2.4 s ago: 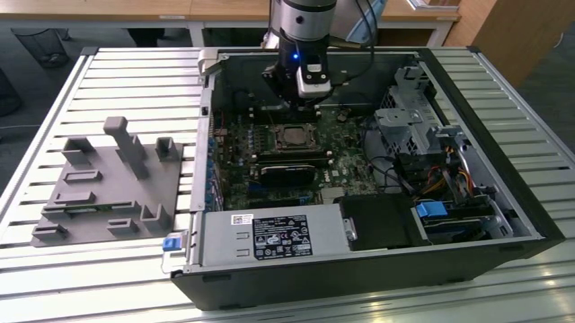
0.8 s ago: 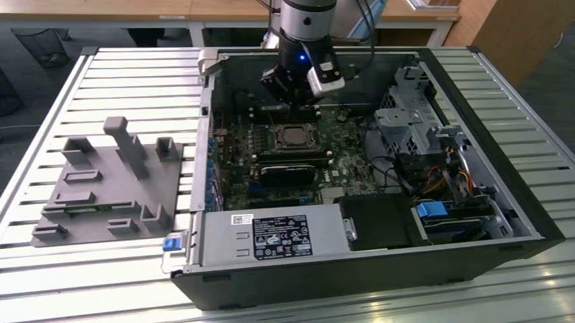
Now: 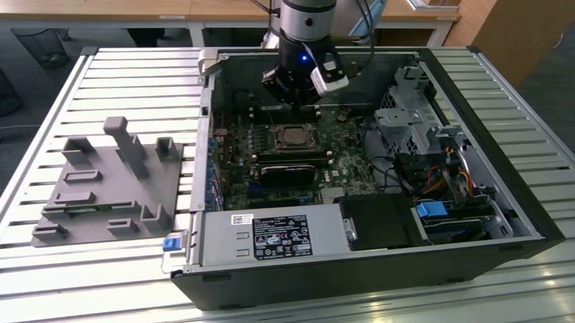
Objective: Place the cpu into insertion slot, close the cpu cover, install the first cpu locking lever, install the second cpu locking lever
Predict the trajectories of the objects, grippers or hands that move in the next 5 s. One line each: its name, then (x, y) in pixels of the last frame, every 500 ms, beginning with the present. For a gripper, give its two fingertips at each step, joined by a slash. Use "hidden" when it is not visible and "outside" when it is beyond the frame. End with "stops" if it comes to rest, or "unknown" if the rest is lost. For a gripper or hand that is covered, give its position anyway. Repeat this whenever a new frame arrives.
gripper: (299, 134)/(298, 134) (300, 134)/(299, 134) (299, 134)/(298, 134) (298, 134)/(297, 134) (293, 134)/(292, 135) (288, 135)/(287, 135) (283, 136)/(282, 136) (277, 136)/(275, 136) (271, 137)/(270, 137) (265, 136)/(264, 136) (263, 133)/(262, 133)

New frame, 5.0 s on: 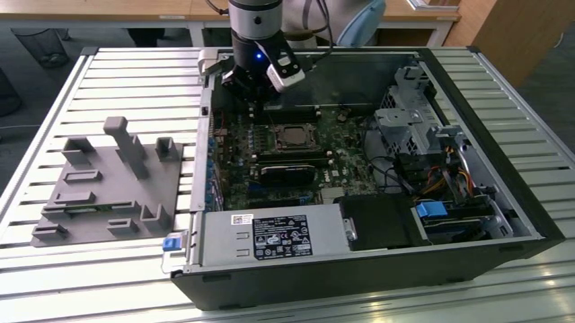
gripper: (263, 133)/(262, 133) (263, 130)/(261, 130) (263, 128)/(261, 128) (266, 128)/(264, 128) (267, 128)/(266, 128) (268, 128)/(267, 128) (269, 128)/(268, 128) stops

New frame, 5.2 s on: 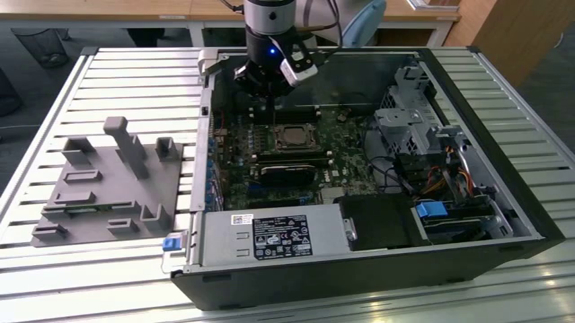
metal cpu locking lever: (274, 116) (275, 116) (278, 116) (284, 117) (289, 118) stops
gripper: (273, 127)/(272, 127) (274, 127)/(273, 127) (277, 127)/(276, 127) (281, 127)/(280, 127) (285, 125)/(284, 125) (285, 126)/(284, 126) (287, 127)/(286, 127) (291, 128)/(290, 128) (293, 128)/(292, 128) stops

